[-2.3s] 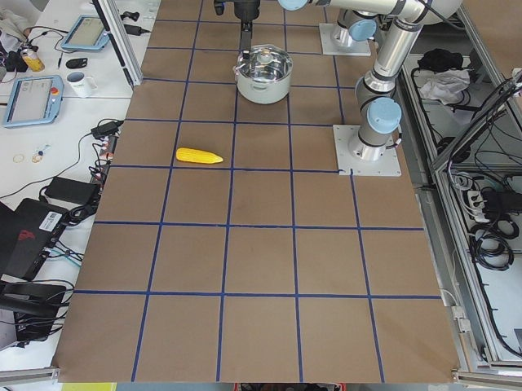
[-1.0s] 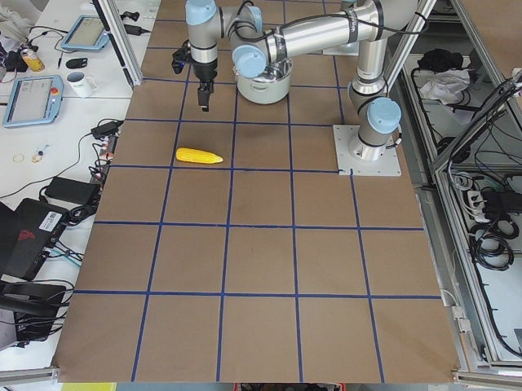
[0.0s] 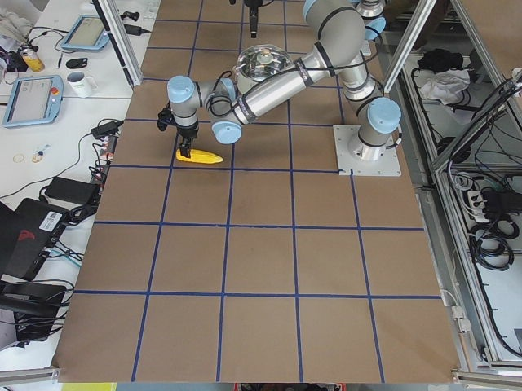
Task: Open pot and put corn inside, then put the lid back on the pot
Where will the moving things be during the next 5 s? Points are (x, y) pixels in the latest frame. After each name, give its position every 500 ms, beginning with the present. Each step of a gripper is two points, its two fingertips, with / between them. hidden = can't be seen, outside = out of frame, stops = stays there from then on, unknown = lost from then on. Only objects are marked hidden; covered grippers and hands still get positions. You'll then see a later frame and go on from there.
yellow corn cob: (199, 156) (199, 156) (200, 152) (202, 140) (203, 129) (209, 112) (219, 86) (230, 64) (242, 63) (255, 61) (264, 64)
robot's left gripper: (189, 158)/(194, 140) (192, 164)/(197, 146) (195, 166)/(199, 152) (198, 160)/(200, 151) (200, 142)/(201, 134) (206, 116)/(207, 110) (217, 88)/(217, 82) (234, 61)/(234, 56) (254, 58)/(254, 53) (261, 67)/(262, 62) (262, 67)/(262, 63)
robot's right gripper: (253, 36)/(253, 22) (260, 54)/(260, 40) (264, 58)/(265, 45) (266, 61)/(266, 48) (264, 59)/(265, 52) (262, 52)/(262, 45) (256, 22)/(257, 15) outside stops

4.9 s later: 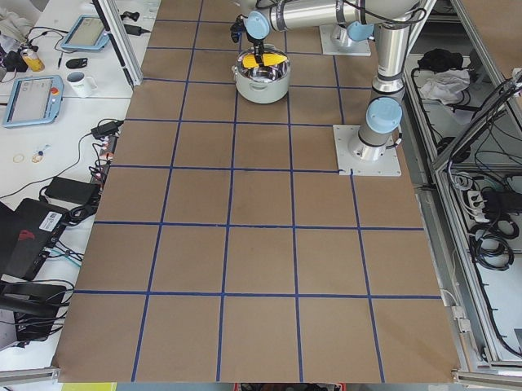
yellow corn cob: (264, 60) (262, 73) stops
glass pot lid: hidden hidden hidden hidden (258, 28) (257, 41) (257, 54) (259, 57) (260, 59) stops
robot's left gripper: (262, 68)/(262, 63) (261, 69)/(261, 59) (259, 68)/(259, 54) (238, 69)/(239, 54) (225, 72)/(225, 57) (222, 81)/(221, 65) (226, 75)/(224, 58) (226, 72)/(224, 55) (228, 61)/(229, 45) stops
robot's right gripper: outside outside outside outside (256, 16)/(257, 10) (255, 41)/(256, 34) (255, 51)/(257, 44) (259, 54)/(260, 47) (260, 56)/(261, 49) stops

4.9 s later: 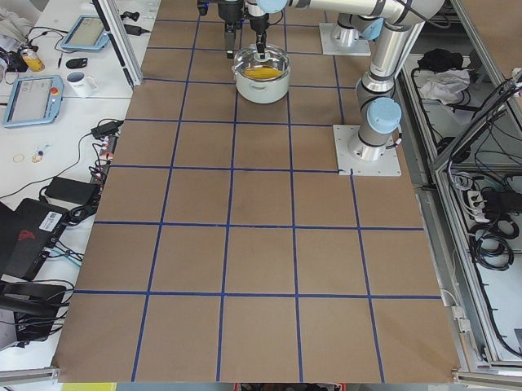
robot's right gripper: (262, 58)/(263, 51) (263, 58)/(263, 51) (263, 58)/(264, 51) (263, 59)/(264, 52) (263, 58)/(264, 51) (263, 58)/(264, 51) (263, 59)/(265, 50) (261, 49)/(262, 39) (256, 7)/outside outside outside

